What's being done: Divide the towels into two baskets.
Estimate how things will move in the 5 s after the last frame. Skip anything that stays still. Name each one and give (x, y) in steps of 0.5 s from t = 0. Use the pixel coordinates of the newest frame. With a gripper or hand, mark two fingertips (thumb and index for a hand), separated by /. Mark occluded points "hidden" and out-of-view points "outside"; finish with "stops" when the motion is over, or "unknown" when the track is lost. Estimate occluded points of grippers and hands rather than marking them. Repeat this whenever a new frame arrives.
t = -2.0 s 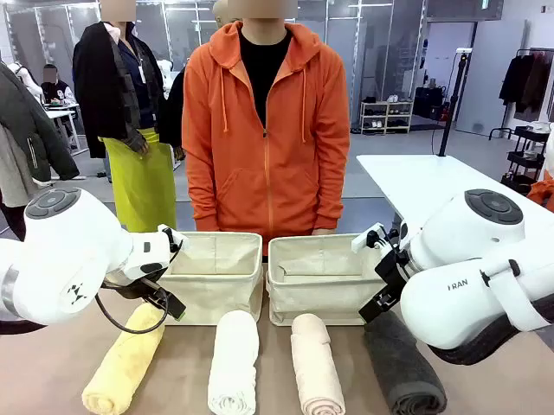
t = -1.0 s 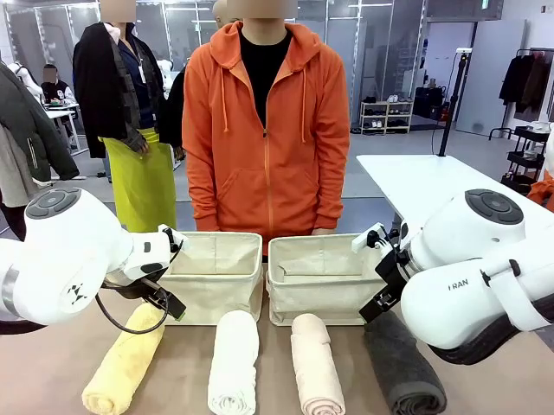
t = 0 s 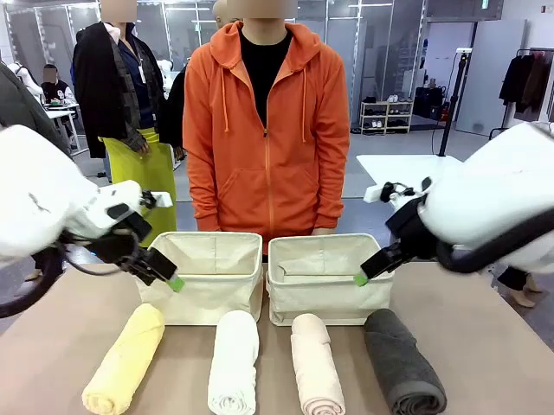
hand on the left: outside outside outside outside (227, 252)/(221, 264) (239, 250)/(232, 262) (241, 247)/(234, 260) (235, 246)/(228, 258) (222, 245)/(215, 258) (215, 246)/(208, 259) (214, 247)/(207, 259)
hand on the right: (313, 251)/(318, 263) (313, 251)/(318, 263) (313, 251)/(318, 263) (315, 250)/(320, 262) (318, 250)/(323, 262) (330, 218)/(337, 236) (332, 213)/(340, 234) (328, 217)/(336, 240) (323, 219)/(332, 241) (317, 219)/(328, 241) (316, 219)/(327, 241)
robot's left gripper: (181, 288)/(155, 280) (140, 265)/(127, 278) (53, 238)/(55, 265) outside outside stops
robot's right gripper: (385, 270)/(358, 281) (416, 268)/(403, 257) (507, 275)/(504, 246) outside outside outside outside outside outside (488, 297)/(458, 280) (454, 319)/(416, 309)

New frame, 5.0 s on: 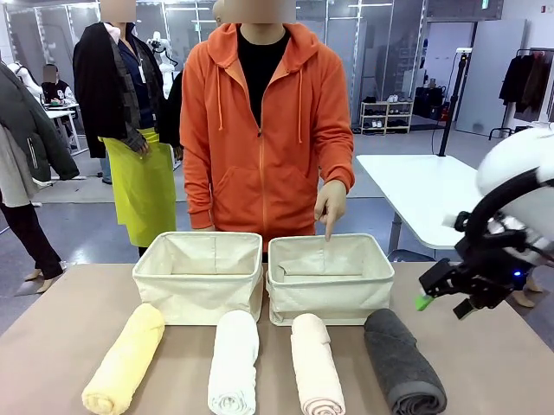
dark gray rolled towel: (403, 363) (403, 363) (404, 363) (404, 363) (402, 363) (402, 362) (406, 357) (408, 325) (377, 269) (344, 242) (341, 251)
robot's right gripper: (454, 319)/(416, 309) (428, 338)/(388, 330) (420, 355)/(379, 350) (415, 371)/(376, 368) (402, 375)/(382, 374) (400, 372)/(383, 371) (400, 364)/(385, 368) (415, 338)/(408, 350) (370, 255)/(371, 271) (341, 239)/(342, 254) (343, 246)/(344, 260)

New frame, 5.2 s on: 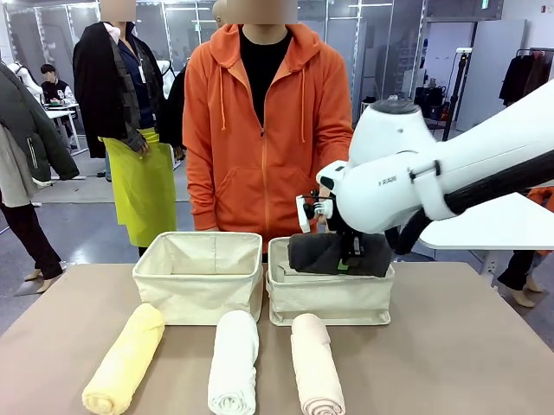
dark gray rolled towel: (340, 254) (335, 256) (328, 262) (324, 268) stops
hand on the left: (218, 250)/(211, 262) (219, 250)/(212, 262) outside outside (220, 251)/(213, 263) (221, 251)/(214, 263) (221, 251)/(214, 263) (222, 250)/(216, 262) (222, 250)/(216, 262) (226, 249)/(219, 261) (231, 248)/(224, 260)
hand on the right: (319, 219)/(330, 242) (319, 225)/(329, 246) outside outside outside outside outside (313, 248)/(319, 260) (314, 248)/(319, 260) (316, 249)/(321, 261) (321, 250)/(326, 262)
robot's right gripper: (339, 253)/(341, 266) (335, 253)/(338, 266) (328, 250)/(333, 271) (323, 245)/(328, 271) (323, 244)/(329, 271) (322, 244)/(328, 272) (322, 244)/(328, 272) (338, 234)/(339, 260) (397, 240)/(396, 252) (491, 291)/(505, 285) outside

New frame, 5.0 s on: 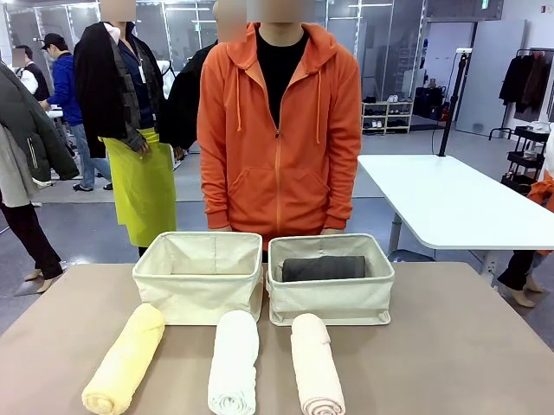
hand on the left: (231, 248)/(224, 260) (220, 236)/(211, 251) (209, 224)/(198, 242) (206, 222)/(195, 242) (204, 223)/(193, 243) (199, 224)/(190, 245) (199, 227)/(192, 249) stops
hand on the right: (321, 250)/(326, 262) (331, 248)/(337, 260) (342, 247)/(347, 259) (344, 248)/(349, 260) (340, 250)/(345, 262) (318, 252)/(323, 264) (315, 252)/(320, 264) stops
robot's left gripper: outside outside outside outside outside outside (42, 283)/(17, 309) (92, 305)/(59, 325) (130, 321)/(94, 337) (151, 339)/(115, 352) (149, 360)/(125, 367)

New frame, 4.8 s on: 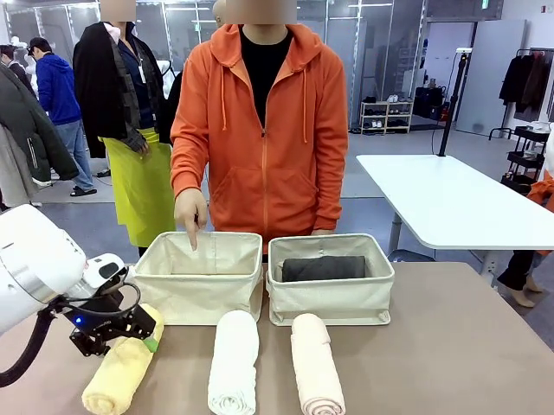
yellow rolled towel: (125, 361) (120, 349) (116, 338) (97, 314) (94, 312) (119, 284) (144, 263) (164, 253) (185, 242) (193, 251) (198, 264)
hand on the left: (202, 229)/(195, 250) (202, 230)/(194, 251) (202, 230)/(194, 252) (202, 230)/(194, 252) (202, 230)/(194, 252) (203, 229)/(196, 250) (205, 227)/(198, 247) (207, 223)/(200, 243) (209, 219)/(202, 239) (215, 227)/(208, 245) (221, 238)/(214, 253)
robot's left gripper: (152, 352)/(121, 362) (145, 362)/(131, 366) (139, 342)/(127, 343) (120, 321)/(116, 314) (119, 325)/(114, 318) (127, 295)/(125, 285) (158, 272)/(159, 261) (181, 260)/(183, 249) (192, 252)/(194, 242) (195, 257)/(201, 233) (196, 255)/(202, 230)

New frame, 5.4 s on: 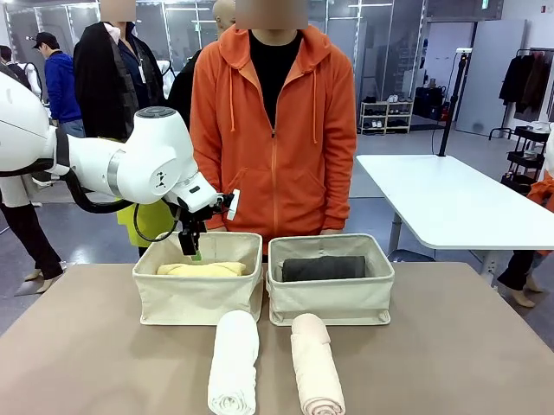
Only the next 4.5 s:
hand on the left: (226, 247)/(219, 259) (227, 248)/(220, 260) (231, 249)/(224, 261) (233, 249)/(226, 261) (231, 248)/(224, 261) (229, 248)/(222, 260) (228, 248)/(221, 260) (224, 231)/(215, 245) (209, 215)/(198, 233) (211, 219)/(201, 238)
hand on the right: (320, 251)/(325, 263) (322, 251)/(327, 263) (325, 251)/(331, 263) (326, 251)/(331, 263) (324, 251)/(329, 263) (322, 251)/(327, 263) (319, 250)/(325, 262) (325, 250)/(331, 262) (342, 247)/(347, 259) (343, 244)/(348, 256)
robot's left gripper: (197, 257)/(203, 231) (197, 257)/(203, 231) (197, 251)/(203, 227) (166, 236)/(173, 229) (115, 254)/(119, 259) outside/(2, 285) outside stops

